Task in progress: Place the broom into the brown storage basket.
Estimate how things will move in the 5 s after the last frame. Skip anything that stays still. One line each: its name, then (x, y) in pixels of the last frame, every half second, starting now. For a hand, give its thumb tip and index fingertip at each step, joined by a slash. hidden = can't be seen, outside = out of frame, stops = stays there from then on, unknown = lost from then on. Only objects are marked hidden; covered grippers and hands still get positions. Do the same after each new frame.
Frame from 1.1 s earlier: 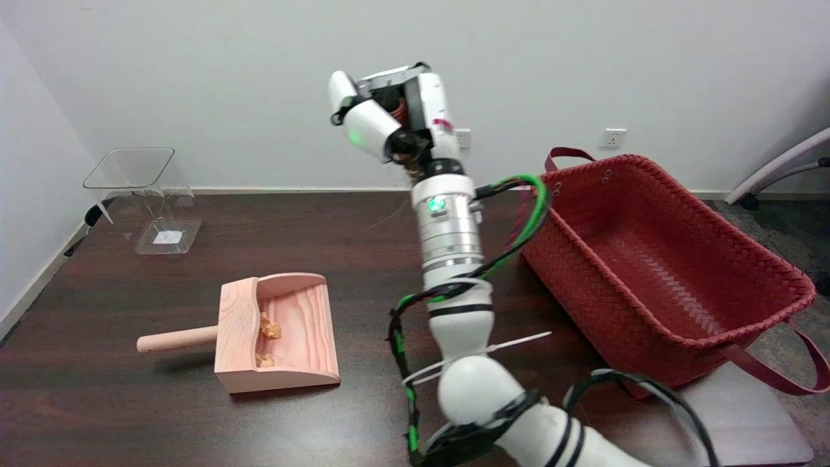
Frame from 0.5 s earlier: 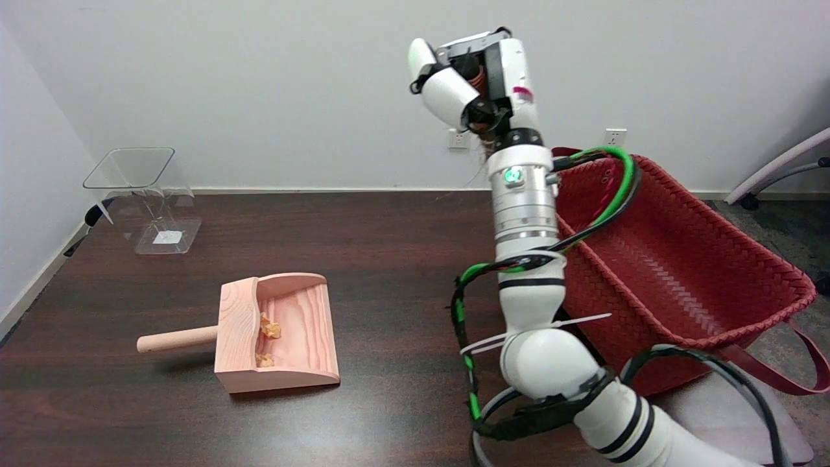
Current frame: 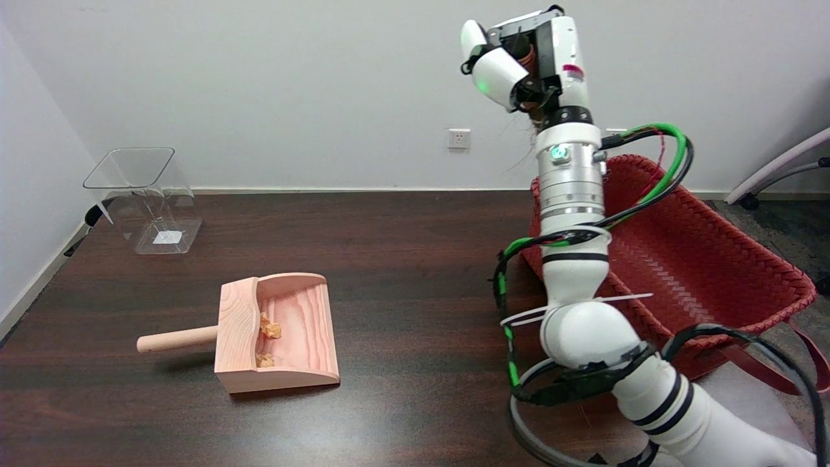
small wooden-handled broom: (545, 128) (578, 135) (594, 166) (594, 193) (591, 218) (591, 233) (591, 240) (589, 243) stops
five-fingered robot hand: (469, 23)/(490, 42) (508, 36)/(528, 52) (529, 75)/(549, 88) (526, 110)/(545, 122) (522, 141)/(540, 152) (523, 157)/(542, 167) (519, 163)/(544, 156) (511, 167)/(545, 133) (554, 155)/(585, 122) (610, 139)/(636, 114) (666, 124)/(687, 107)

